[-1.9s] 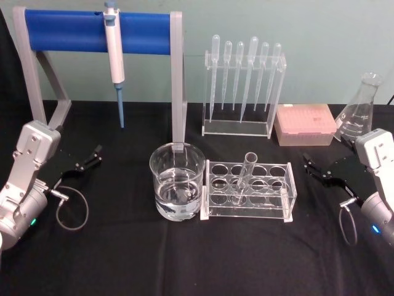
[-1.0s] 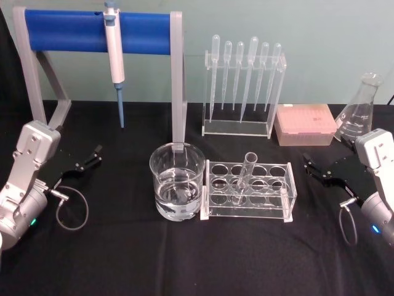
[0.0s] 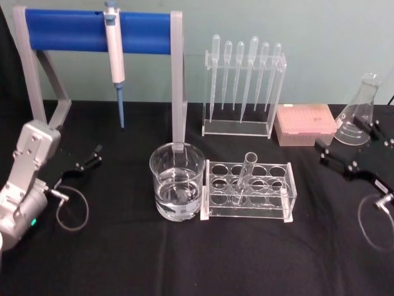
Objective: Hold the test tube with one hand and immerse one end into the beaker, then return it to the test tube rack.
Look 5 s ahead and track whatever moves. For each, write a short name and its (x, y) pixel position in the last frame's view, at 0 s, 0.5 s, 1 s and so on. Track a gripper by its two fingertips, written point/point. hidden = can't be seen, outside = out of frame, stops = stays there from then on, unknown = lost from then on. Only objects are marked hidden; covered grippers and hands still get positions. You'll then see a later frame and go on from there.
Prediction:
glass test tube: (244, 178) (244, 178) (244, 178) (244, 178) (244, 178) (244, 178) (248, 176) (249, 176) (247, 168) (249, 152) (249, 140)
robot's right gripper: (317, 146)/(354, 123) (288, 208)/(315, 174) (249, 203)/(273, 168) (233, 179)/(258, 149) (226, 174)/(252, 144) (227, 171)/(249, 146) (234, 164)/(244, 153) (237, 162)/(243, 155) (233, 152)/(239, 144) (234, 134)/(240, 127) (234, 119)/(239, 112)

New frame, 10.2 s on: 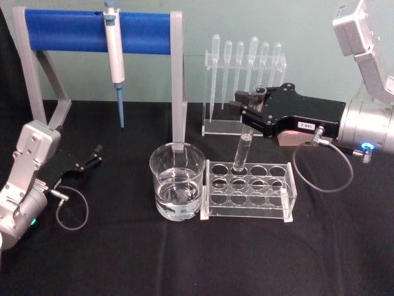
glass test tube: (249, 129) (249, 129) (249, 129) (249, 129) (241, 118) (205, 102) (190, 119) (182, 143) (181, 162) (183, 166) (185, 169)
robot's right gripper: (233, 110)/(238, 102) (233, 110)/(238, 102) (233, 110)/(238, 102) (233, 110)/(238, 102) (228, 101)/(233, 93) (188, 80)/(193, 71) (163, 99)/(167, 91) (162, 128)/(166, 120) (163, 147)/(167, 139) (165, 153)/(169, 146) (169, 158)/(173, 150)

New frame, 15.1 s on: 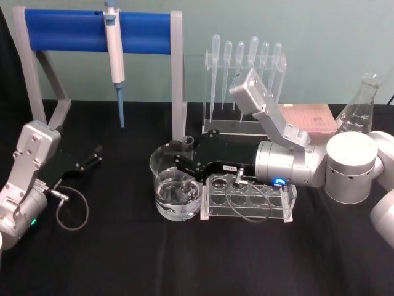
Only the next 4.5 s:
glass test tube: (187, 170) (183, 161) (184, 139) (203, 126) (234, 135) (250, 142) (249, 149) (246, 154) (245, 158) (243, 163)
robot's right gripper: (169, 158)/(173, 150) (163, 149)/(167, 141) (162, 123)/(166, 114) (181, 93)/(186, 84) (221, 110)/(226, 101) (236, 123)/(241, 115) (234, 129)/(239, 122) (229, 140)/(233, 133) (227, 149)/(231, 142) (227, 149)/(231, 143)

